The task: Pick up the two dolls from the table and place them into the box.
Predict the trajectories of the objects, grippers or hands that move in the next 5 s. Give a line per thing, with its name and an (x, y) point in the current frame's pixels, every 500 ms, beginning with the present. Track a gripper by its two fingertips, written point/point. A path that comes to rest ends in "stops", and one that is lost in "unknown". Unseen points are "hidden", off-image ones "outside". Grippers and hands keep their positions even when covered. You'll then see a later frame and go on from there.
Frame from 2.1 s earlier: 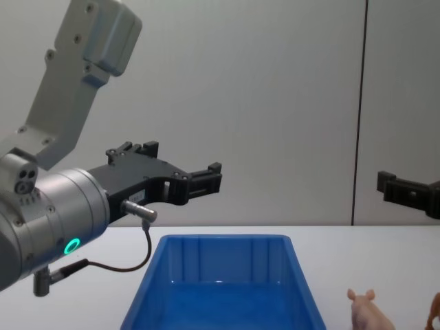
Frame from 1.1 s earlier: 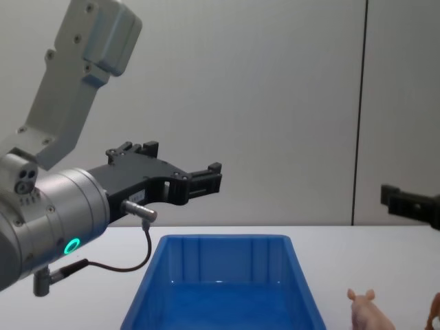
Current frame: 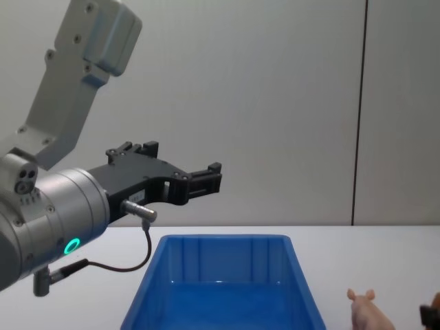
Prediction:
brown toy lion: (439, 311) (438, 310) (436, 296) (422, 242) (363, 215) (271, 285) (251, 305) (248, 313) (245, 321) stops
right gripper: (424, 316)/(439, 300) (426, 323)/(439, 311) (436, 298)/(439, 292) (414, 241)/(430, 234) (349, 198)/(373, 191) (260, 204)/(290, 195) (261, 222)/(297, 209) (284, 243)/(326, 226) (307, 263)/(356, 242) (329, 296)/(381, 274) (348, 325)/(399, 307)

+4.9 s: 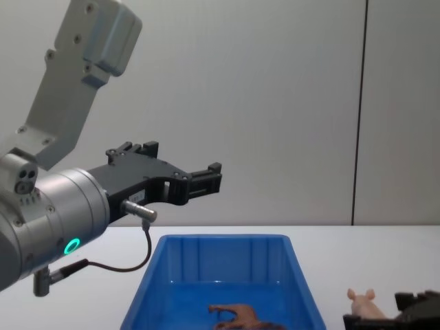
brown toy lion: (244, 322) (244, 322) (244, 322) (244, 322) (244, 322) (238, 322) stops
pink toy pig: (370, 317) (370, 317) (365, 313) (357, 265) (305, 197) (248, 276) (226, 288) stops
left gripper: (153, 149)/(217, 172) (153, 149)/(217, 172) (153, 149)/(217, 172) (153, 149)/(217, 172) (153, 149)/(217, 172) (153, 149)/(217, 172) (153, 149)/(217, 172) (153, 149)/(217, 172) (128, 159)/(192, 183) (64, 218)/(133, 235) (11, 301)/(79, 304)
right gripper: (347, 324)/(399, 302) (354, 329)/(397, 325) (359, 329)/(385, 322) (352, 280)/(375, 272) (300, 214)/(323, 205) (235, 216)/(271, 206) (236, 225)/(287, 208) (287, 238)/(334, 219) (310, 241)/(355, 222) (316, 241)/(361, 223) (318, 242)/(364, 223)

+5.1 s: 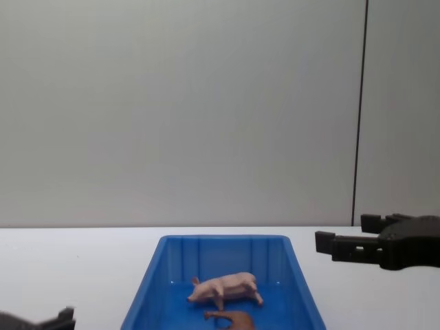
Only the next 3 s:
brown toy lion: (235, 324) (235, 324) (235, 324) (235, 324) (235, 324) (239, 324) (244, 323)
blue toy figure: hidden hidden hidden (45, 300) (107, 232) (187, 262) (190, 317)
left gripper: (0, 318)/(69, 318) outside outside (28, 296)/(66, 303) (93, 219)/(127, 228) (170, 174)/(223, 192) (222, 155)/(285, 177)

